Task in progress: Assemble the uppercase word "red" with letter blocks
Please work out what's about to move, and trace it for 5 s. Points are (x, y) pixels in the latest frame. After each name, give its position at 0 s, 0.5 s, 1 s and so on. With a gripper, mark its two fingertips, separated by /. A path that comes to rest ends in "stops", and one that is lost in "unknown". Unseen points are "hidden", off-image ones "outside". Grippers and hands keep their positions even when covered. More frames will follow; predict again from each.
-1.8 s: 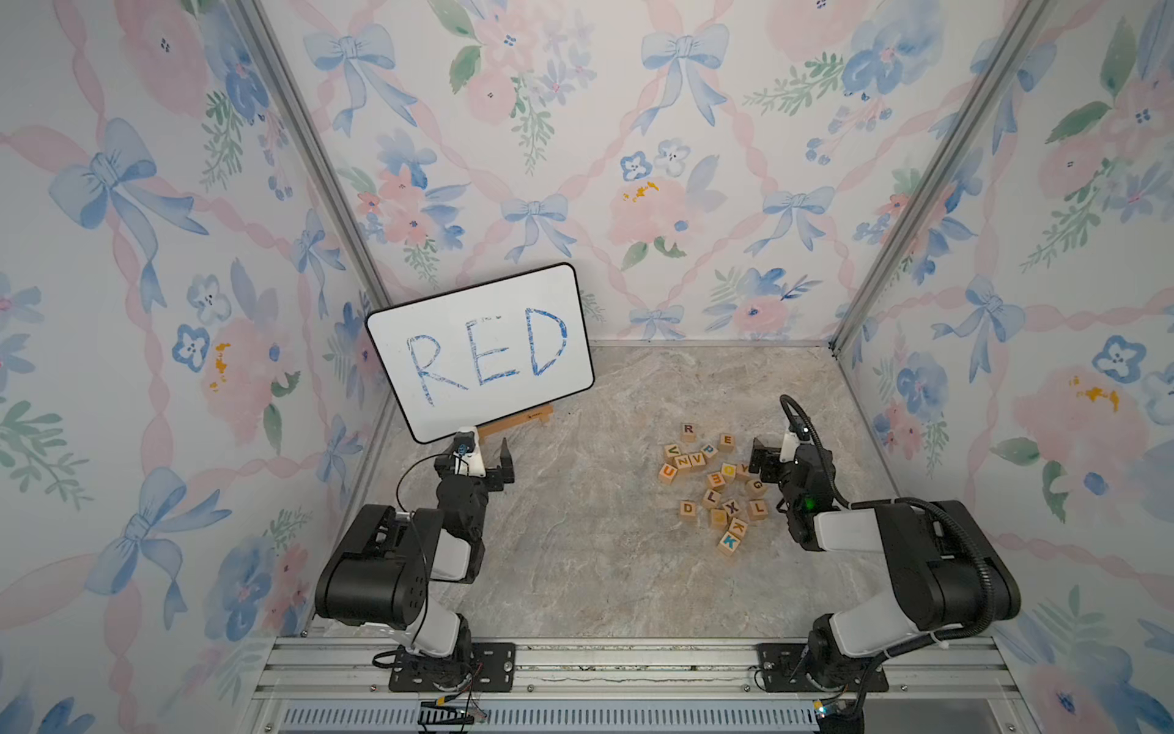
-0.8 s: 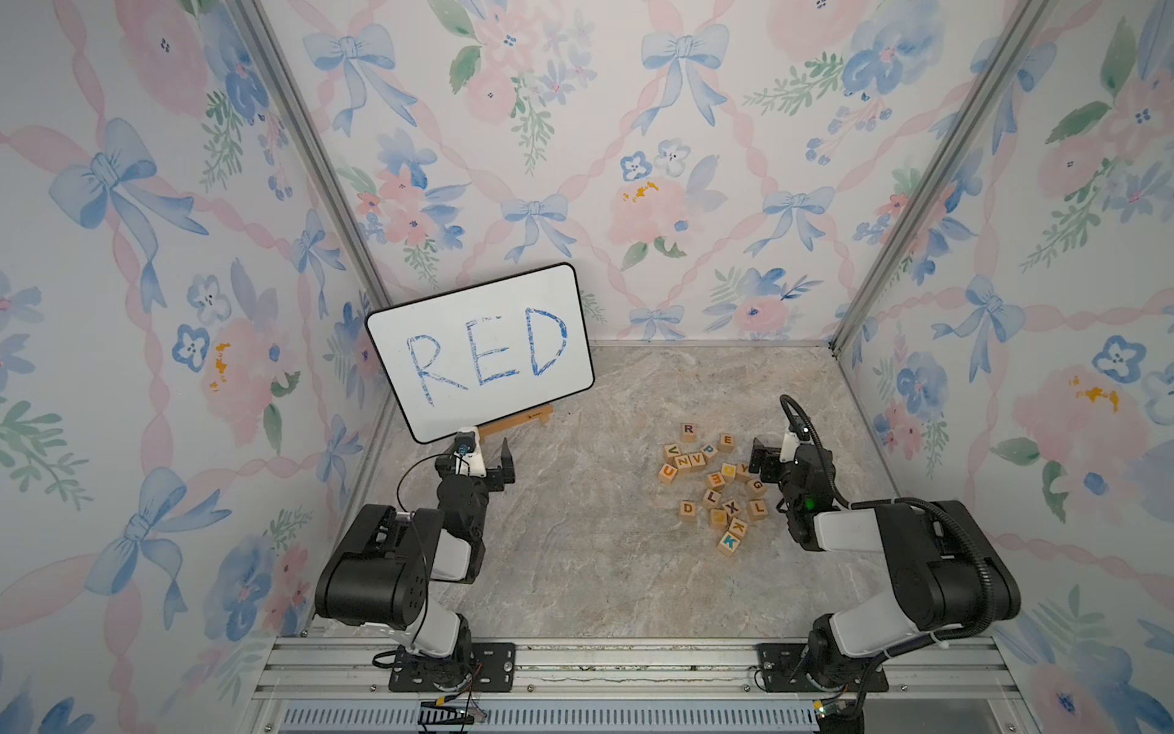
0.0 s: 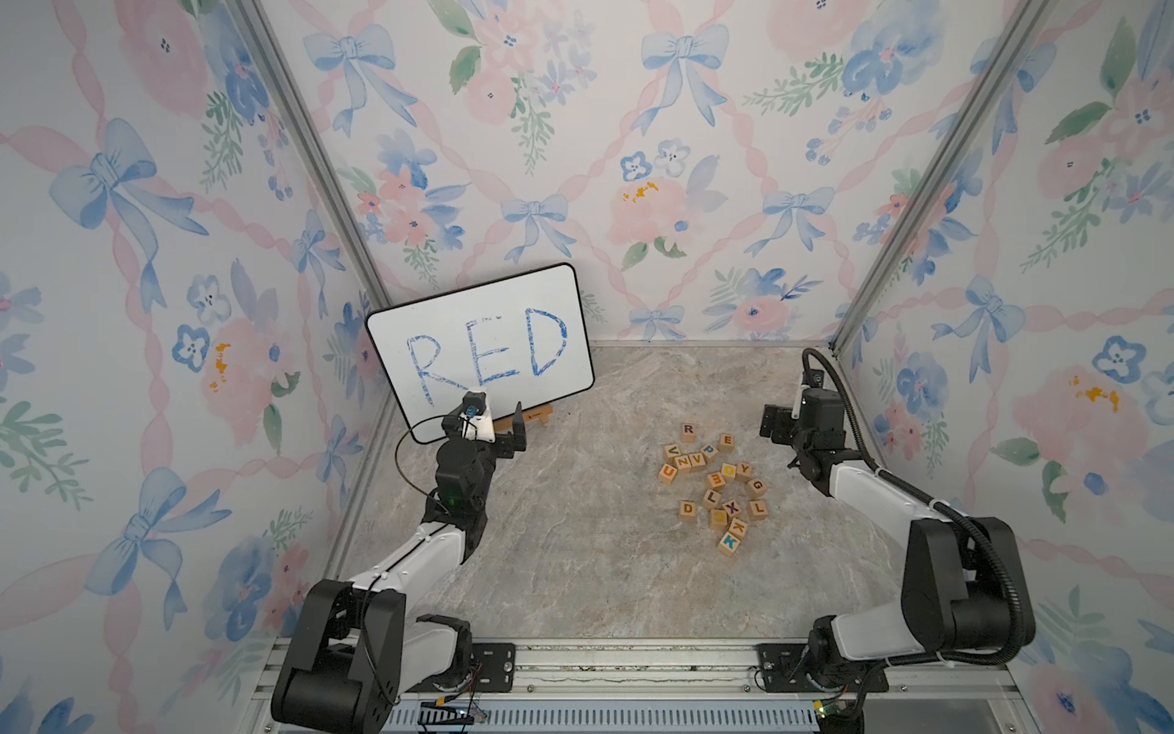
wooden letter R block: (688, 433) (688, 433) (688, 433) (688, 433) (688, 433) (688, 433) (688, 433) (688, 433) (684, 431) (673, 426) (649, 432)
robot's left gripper: (471, 401)/(521, 406) (520, 395)/(567, 408) (557, 410)/(604, 428) (576, 424)/(621, 439) (585, 417)/(630, 427) (588, 407)/(633, 414) (581, 400)/(626, 405) (575, 403)/(619, 402) (571, 414)/(614, 411) (554, 439)/(598, 437) (535, 468)/(581, 467)
robot's right gripper: (770, 410)/(816, 417) (752, 408)/(799, 415) (704, 412)/(750, 416) (679, 432)/(722, 434) (679, 430)/(710, 431) (677, 431)/(699, 432) (680, 429)/(698, 430) (683, 430)/(695, 431) (679, 433)/(691, 433) (670, 428)/(682, 429) (646, 430)/(658, 431)

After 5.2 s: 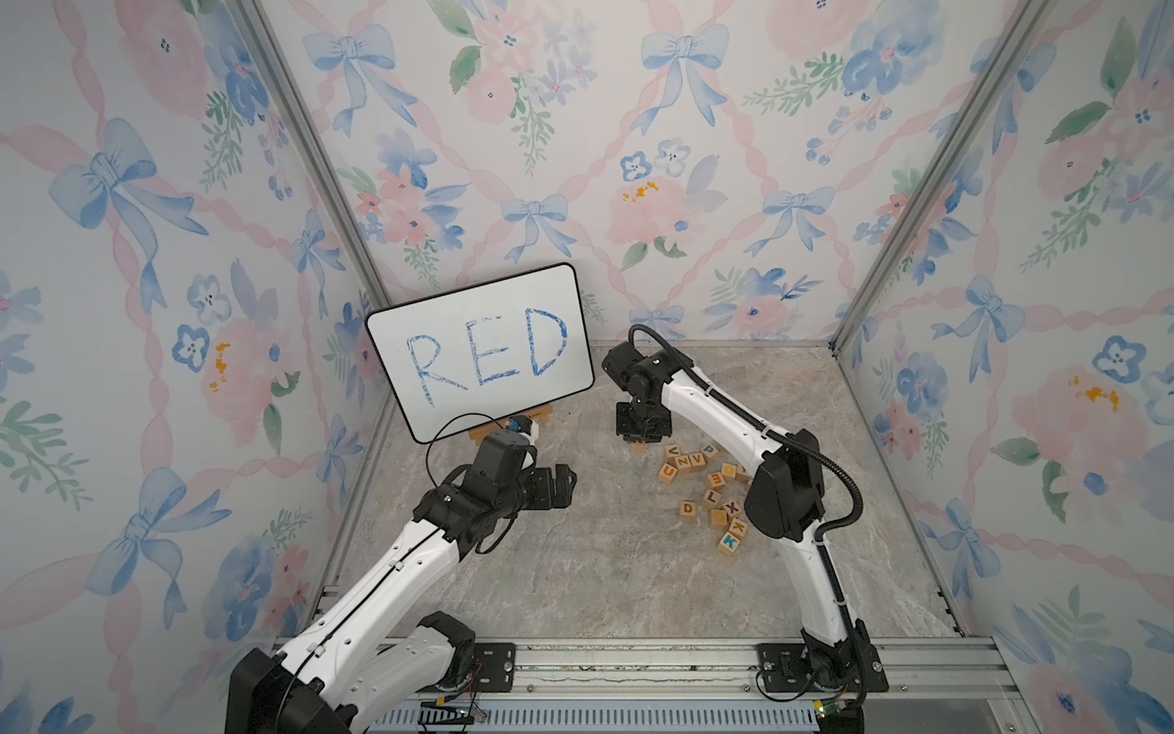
wooden letter R block: (635, 439) (607, 457) (580, 477) (556, 505) stops
robot's left gripper: (530, 480)/(575, 478) (520, 502)/(565, 496) (504, 528)/(550, 519) (495, 540)/(543, 531) (495, 542)/(542, 532) (495, 542)/(542, 532) (504, 514)/(553, 506) (536, 475)/(585, 472) (588, 457)/(635, 461) (631, 453)/(678, 461) (669, 451)/(716, 463)
robot's right gripper: (630, 440)/(643, 440) (598, 455)/(611, 456) (571, 475)/(584, 476) (550, 501)/(562, 502) (540, 506)/(561, 508) (527, 506)/(571, 510) (533, 475)/(576, 485) (564, 443)/(605, 455) (612, 428)/(654, 437) (664, 428)/(707, 436) (703, 430)/(748, 439)

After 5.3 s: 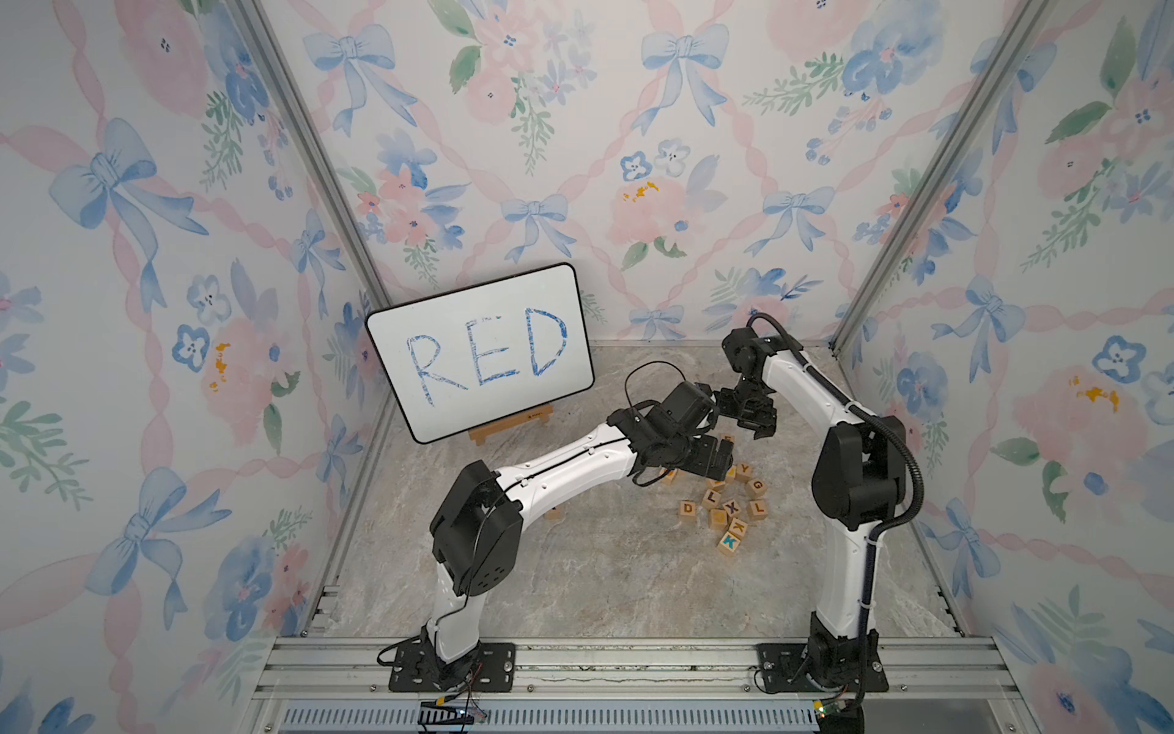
wooden letter E block: (725, 442) (726, 442) (728, 442) (730, 437) (725, 426) (703, 426) (673, 437) (647, 453) (622, 470) (601, 487) (584, 500)
robot's left gripper: (685, 451)/(731, 463) (687, 441)/(733, 452) (685, 440)/(731, 451) (679, 436)/(724, 444) (666, 443)/(711, 452) (647, 451)/(692, 461) (621, 466)/(667, 477) (591, 488)/(637, 499) (571, 505)/(616, 514) (553, 517)/(598, 524) (533, 531)/(579, 535)
robot's right gripper: (715, 427)/(754, 437) (720, 437)/(741, 441) (721, 439)/(738, 442) (724, 435)/(736, 438) (719, 426)/(731, 428) (696, 424)/(708, 426) (664, 437)/(677, 437) (638, 452)/(651, 452) (615, 467)/(628, 468) (592, 487)/(606, 488) (577, 502)/(590, 502)

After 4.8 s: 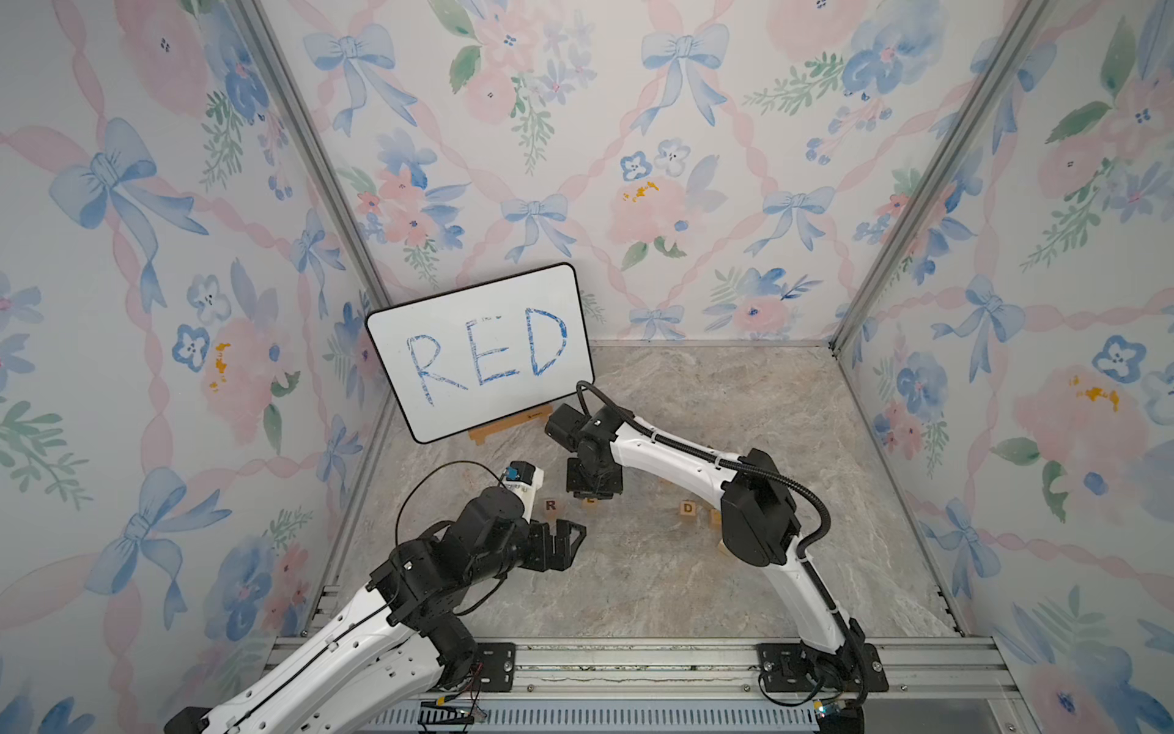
robot's left gripper: (540, 527)/(585, 532) (529, 536)/(575, 540) (528, 535)/(575, 539) (528, 534)/(574, 539) (529, 528)/(577, 535) (530, 525)/(578, 531) (540, 521)/(588, 530) (560, 512)/(607, 522) (593, 508)/(639, 522) (618, 509)/(664, 526) (625, 505)/(671, 521)
robot's right gripper: (582, 496)/(596, 497) (569, 499)/(583, 500) (575, 504)/(588, 504) (572, 504)/(591, 504) (571, 503)/(591, 503) (556, 483)/(601, 485) (577, 482)/(623, 484) (608, 479)/(654, 484) (639, 489)/(686, 494) (668, 503)/(702, 506) (675, 503)/(701, 506)

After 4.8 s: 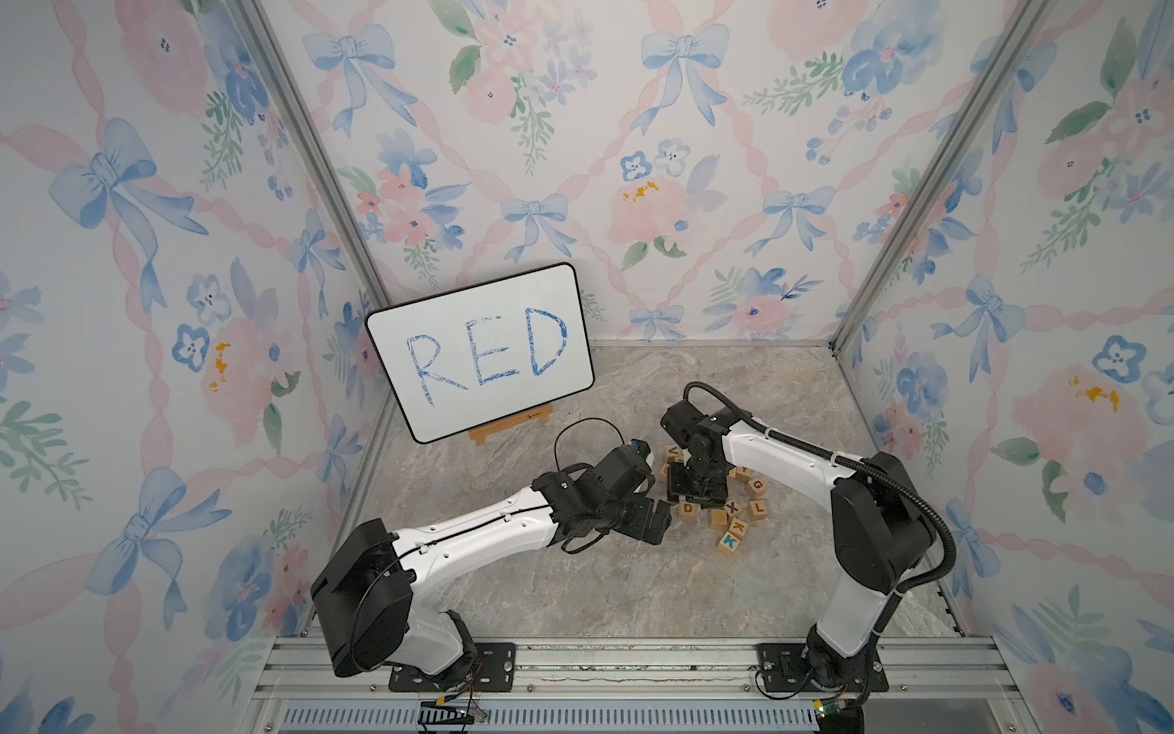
wooden letter D block: (688, 510) (684, 503) (681, 497) (677, 490) (653, 493) (629, 497) (615, 501) stops
robot's left gripper: (624, 506)/(669, 522) (625, 506)/(671, 521) (626, 505)/(671, 520) (618, 497)/(663, 511) (583, 497)/(628, 507) (562, 504)/(609, 514) (552, 510)/(599, 519) (551, 510)/(598, 518) (551, 509)/(598, 518) (548, 508)/(595, 515) (524, 477)/(573, 475)
robot's right gripper: (673, 503)/(701, 506) (672, 506)/(696, 509) (678, 509)/(691, 511) (667, 490)/(680, 492) (637, 484)/(650, 485) (615, 488)/(628, 488) (607, 500)/(620, 499) (608, 506)/(621, 505) (597, 508)/(632, 507) (592, 496)/(637, 496) (622, 473)/(665, 474)

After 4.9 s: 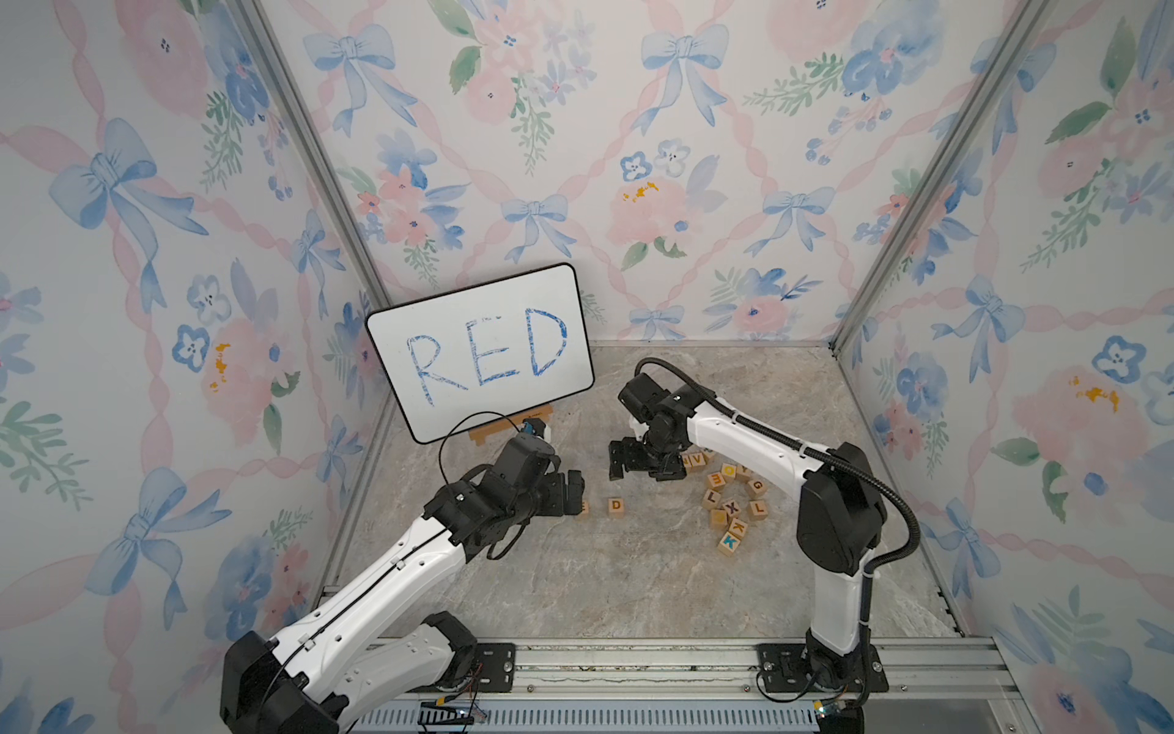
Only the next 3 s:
robot's left gripper: (534, 484)/(583, 485) (497, 448)/(546, 442) (461, 447)/(507, 435) (445, 449)/(491, 439) (449, 446)/(496, 438) stops
robot's right gripper: (612, 476)/(656, 478) (693, 446)/(735, 452) (756, 448)/(802, 453) (761, 438)/(806, 443) stops

